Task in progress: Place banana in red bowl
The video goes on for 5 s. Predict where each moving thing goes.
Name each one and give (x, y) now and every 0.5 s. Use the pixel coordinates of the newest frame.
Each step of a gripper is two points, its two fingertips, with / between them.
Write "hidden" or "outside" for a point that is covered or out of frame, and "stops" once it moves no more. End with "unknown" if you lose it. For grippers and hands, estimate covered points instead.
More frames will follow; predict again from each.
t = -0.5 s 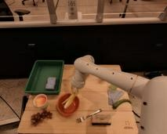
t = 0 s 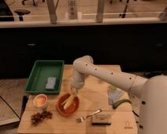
robot's right gripper: (78, 98)/(68, 93) (82, 100)/(65, 92) (83, 101)/(67, 93) (85, 100)/(68, 92) stops

